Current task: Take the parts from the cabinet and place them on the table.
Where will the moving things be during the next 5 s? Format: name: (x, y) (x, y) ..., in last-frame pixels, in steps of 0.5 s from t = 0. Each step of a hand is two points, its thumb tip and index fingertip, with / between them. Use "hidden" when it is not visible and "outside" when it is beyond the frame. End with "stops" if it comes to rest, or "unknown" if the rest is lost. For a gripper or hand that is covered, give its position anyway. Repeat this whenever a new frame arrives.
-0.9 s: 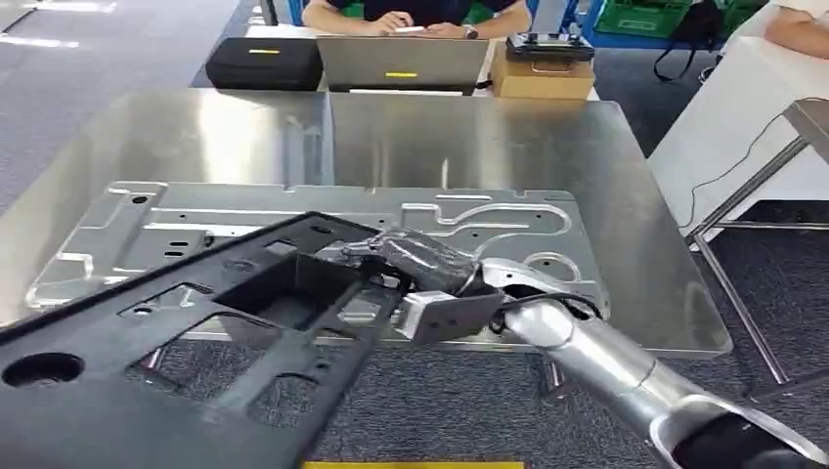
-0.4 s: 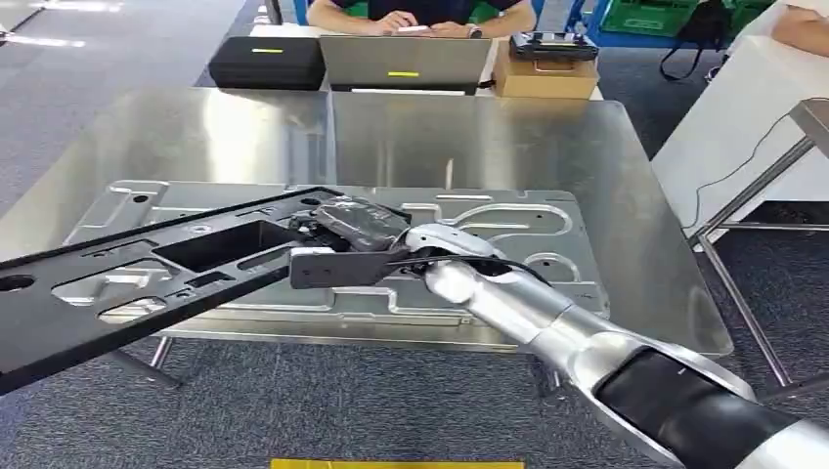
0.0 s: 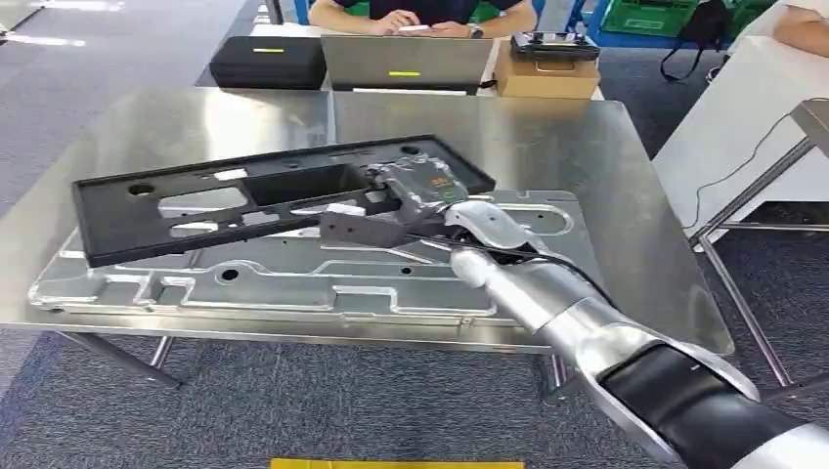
black plastic panel: (280, 197) (389, 233) (385, 260) (364, 257) (344, 253) (333, 250) (338, 248) (321, 236) (309, 215) (314, 188) (305, 160)
right robot hand: (376, 202)/(364, 171) (443, 242)/(443, 214) (438, 272)/(435, 242) (428, 258)/(430, 218) (418, 244)/(424, 194) (472, 250)/(452, 175) (622, 284)/(530, 164) (692, 326)/(560, 173) (694, 365)/(551, 196) (680, 384)/(533, 216) (667, 395)/(519, 233)

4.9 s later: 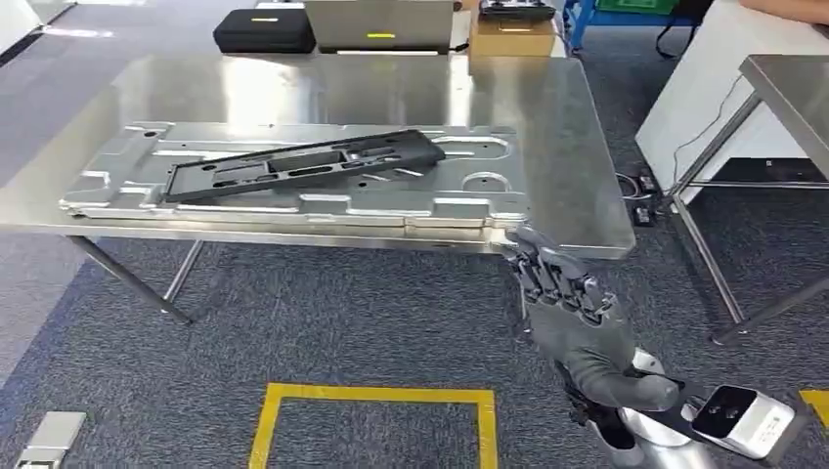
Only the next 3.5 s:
black plastic panel: (303, 165) (314, 141) (325, 118) (330, 99) (331, 88) (335, 83) (339, 82) (344, 82)
right robot hand: (674, 394)/(521, 229) (643, 401)/(512, 247) (612, 409)/(502, 264) (587, 445)/(520, 360) outside outside outside outside

